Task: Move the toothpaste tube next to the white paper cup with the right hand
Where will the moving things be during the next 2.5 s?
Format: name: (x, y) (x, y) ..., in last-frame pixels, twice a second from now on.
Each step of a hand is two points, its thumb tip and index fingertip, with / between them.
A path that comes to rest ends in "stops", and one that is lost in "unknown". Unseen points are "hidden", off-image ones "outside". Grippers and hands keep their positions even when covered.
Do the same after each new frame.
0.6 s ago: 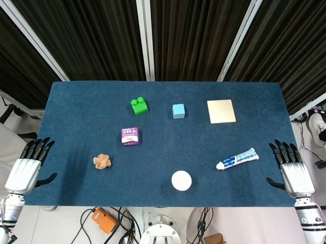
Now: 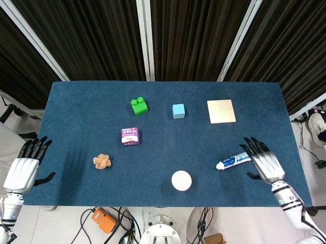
blue and white toothpaste tube: (238, 159) (239, 161) (233, 155) (194, 144) (178, 155) (173, 157)
right robot hand: (248, 173)/(240, 144) (235, 170)/(229, 153) (227, 162)/(222, 148) (188, 151)/(182, 136) (174, 163)/(165, 148) (179, 164)/(164, 141)

